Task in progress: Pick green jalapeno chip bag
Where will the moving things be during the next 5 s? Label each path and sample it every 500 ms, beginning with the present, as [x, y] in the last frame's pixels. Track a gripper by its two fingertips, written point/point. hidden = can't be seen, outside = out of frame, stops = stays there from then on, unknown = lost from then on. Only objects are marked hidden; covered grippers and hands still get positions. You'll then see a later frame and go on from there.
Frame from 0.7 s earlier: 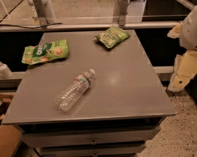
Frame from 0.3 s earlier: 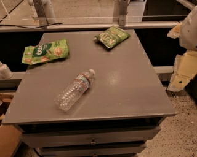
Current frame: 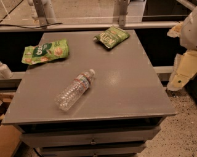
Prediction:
robot gripper with yellow fingers: [172, 89]/[170, 82] [157, 79]/[158, 70] [146, 72]/[147, 64] [135, 68]/[136, 60] [125, 63]/[126, 56] [117, 60]/[119, 53] [112, 56]/[114, 48] [108, 53]/[110, 44] [104, 51]/[108, 43] [101, 50]/[105, 41] [101, 48]/[105, 41]

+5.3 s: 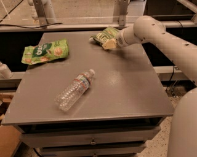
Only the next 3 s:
green jalapeno chip bag: [108, 37] [110, 36] [111, 36] [110, 35] [111, 34] [112, 34] [113, 33]
robot gripper with yellow fingers: [103, 47]/[106, 40] [110, 43]/[111, 38] [113, 39]/[114, 36] [112, 37]/[114, 34] [113, 35]/[115, 33] [116, 34]/[117, 31] [118, 32]/[119, 30]

